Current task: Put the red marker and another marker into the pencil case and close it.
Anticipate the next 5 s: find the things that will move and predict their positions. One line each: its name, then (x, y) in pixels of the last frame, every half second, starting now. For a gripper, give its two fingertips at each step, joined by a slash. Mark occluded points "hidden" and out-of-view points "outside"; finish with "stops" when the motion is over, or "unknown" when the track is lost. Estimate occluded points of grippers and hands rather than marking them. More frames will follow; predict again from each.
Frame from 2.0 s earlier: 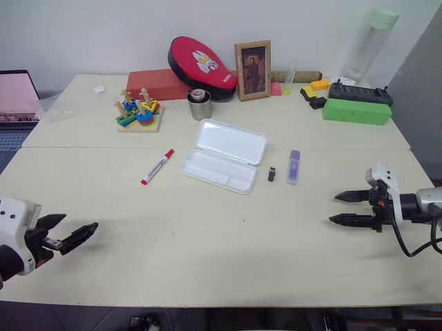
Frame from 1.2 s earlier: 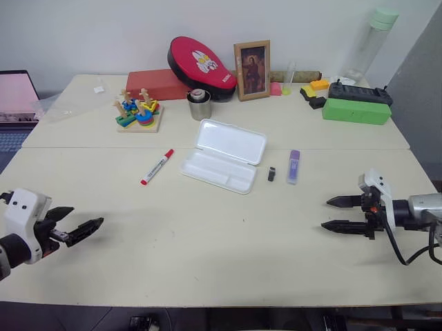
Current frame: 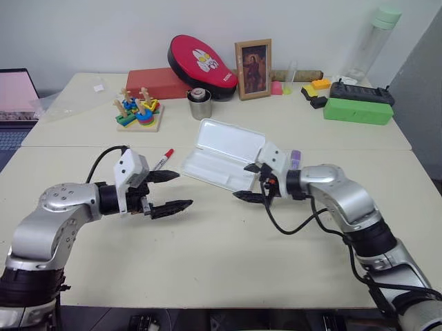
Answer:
white plastic pencil case: (224, 157) (225, 156) (226, 155) (222, 171) (215, 197) stops
red-capped marker: (157, 167) (157, 167) (157, 167) (157, 167) (157, 167) (157, 167) (157, 167) (157, 167) (155, 165) (150, 165) (151, 114)
left gripper: (180, 175)/(193, 201) (180, 174)/(193, 202) (176, 172)/(190, 199) (172, 183)/(186, 210) (168, 198)/(182, 226) (163, 186)/(180, 211) (120, 172)/(148, 182) (131, 169)/(153, 177) (141, 168)/(155, 173) (146, 171)/(150, 173) (147, 124)/(151, 126)
right gripper: (244, 168)/(233, 194) (237, 177)/(229, 194) (235, 182)/(230, 190) (237, 201)/(235, 207) (239, 226)/(240, 232) (236, 222)/(239, 234) (211, 152)/(207, 190) (217, 141)/(208, 175) (220, 132)/(208, 165) (218, 134)/(207, 167) (247, 115)/(237, 148)

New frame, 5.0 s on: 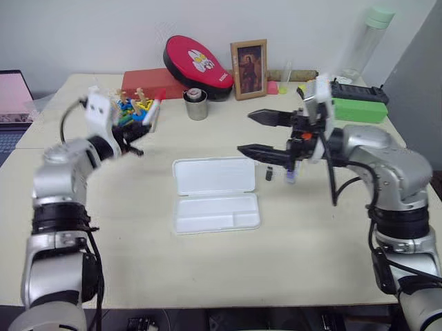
white plastic pencil case: (216, 195) (216, 195) (216, 195) (216, 194) (217, 190) (218, 189) (218, 189) stops
red-capped marker: (151, 114) (177, 149) (204, 183) (220, 204) (220, 197) (220, 196) (220, 196) hidden hidden hidden hidden
purple highlighter: (293, 167) (293, 167) (293, 167) (292, 166) (290, 164) (289, 164) (277, 169) (247, 181) (218, 194) (207, 202) (208, 206)
left gripper: (147, 124)/(151, 126) (172, 153)/(175, 158) (196, 181)/(199, 189) (219, 189)/(222, 203) (248, 149)/(264, 172) (250, 139)/(270, 164) (230, 146)/(252, 170) (190, 168)/(213, 191) (149, 191)/(174, 212) (136, 196)/(161, 216) (142, 190)/(168, 211)
right gripper: (247, 115)/(237, 148) (258, 128)/(248, 161) (269, 141)/(259, 173) (281, 151)/(269, 179) (297, 167)/(281, 178) (298, 172)/(285, 176) (284, 176)/(275, 179) (258, 182)/(251, 190) (231, 189)/(228, 201) (221, 194)/(220, 209) (222, 199)/(220, 213)

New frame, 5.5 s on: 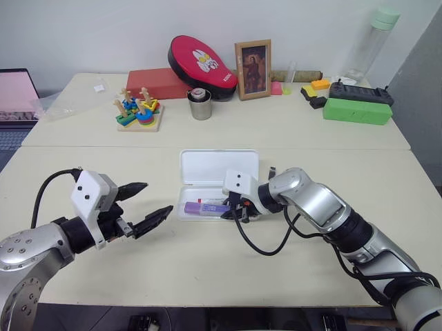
small black USB drive: (271, 174) (271, 174) hidden hidden (271, 174) (271, 174) (271, 174) (261, 173) (265, 171) (283, 163) (248, 198)
left gripper: (148, 184)/(173, 206) (151, 183)/(176, 205) (157, 182)/(180, 205) (164, 183)/(185, 207) (164, 183)/(186, 207) (190, 167)/(210, 193) (209, 157)/(227, 183) (218, 154)/(235, 181) (216, 155)/(233, 181) (201, 164)/(219, 190) (182, 176)/(199, 202)
right gripper: (222, 203)/(220, 217) (221, 191)/(217, 217) (236, 176)/(230, 205) (241, 176)/(235, 204) (234, 179)/(229, 208) (276, 150)/(263, 171) (281, 155)/(265, 169) (272, 163)/(258, 171) (269, 168)/(266, 172) (291, 161)/(289, 165) (256, 192)/(254, 196)

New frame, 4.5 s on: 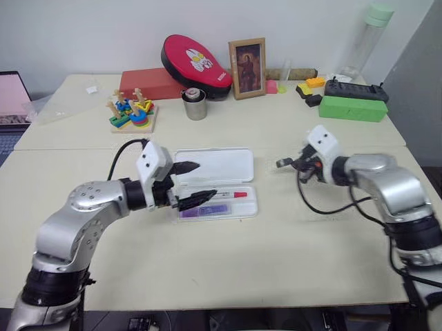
white plastic pencil case: (215, 184) (215, 184) (215, 184) (215, 184) (215, 184) (215, 184) (215, 184) (213, 186) (211, 189) (209, 192) (209, 201)
red-capped marker: (221, 195) (221, 195) (221, 195) (221, 195) (221, 195) (221, 195) (221, 195) (220, 197) (217, 200) (215, 203) (216, 204)
purple highlighter: (207, 210) (207, 210) (207, 210) (207, 210) (207, 210) (207, 210) (207, 210) (205, 212) (201, 215) (199, 217) (199, 218)
small black USB drive: (284, 163) (246, 200) (247, 201) (248, 208) (248, 208) (248, 208) (248, 208) (246, 210) (243, 213) (242, 217) (241, 220)
left gripper: (200, 165)/(218, 191) (180, 177)/(198, 203) (184, 174)/(201, 201) (184, 171)/(202, 197) (176, 160)/(198, 181) (159, 149)/(186, 161) (161, 150)/(189, 163) (161, 158)/(188, 171) (160, 169)/(186, 183) (157, 181)/(182, 196) (156, 189)/(180, 207)
right gripper: (292, 161)/(290, 165) (253, 194)/(251, 198) (255, 194)/(253, 199) (252, 182)/(249, 201) (243, 139)/(235, 165) (237, 128)/(231, 133) (242, 135)/(239, 139) (240, 141)/(238, 144) (233, 145)/(232, 148) (228, 153)/(227, 156) (229, 173)/(228, 176)

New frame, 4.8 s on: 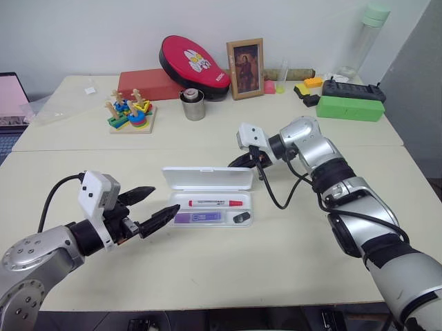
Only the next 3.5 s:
white plastic pencil case: (209, 197) (209, 209) (209, 212) (208, 215) stops
small black USB drive: (242, 218) (241, 223) (240, 229) (240, 232) hidden hidden hidden hidden
left gripper: (155, 188)/(180, 205) (156, 192)/(180, 211) (157, 197)/(181, 215) (157, 197)/(180, 216) (155, 202)/(177, 222) (152, 193)/(176, 216) (117, 177)/(145, 190) (103, 176)/(133, 186)
right gripper: (229, 165)/(228, 168) (229, 188)/(229, 191) (230, 193)/(230, 195) (224, 207)/(225, 210) (226, 223)/(228, 226) (229, 218)/(229, 222) (279, 174)/(270, 187) (298, 157)/(284, 178)

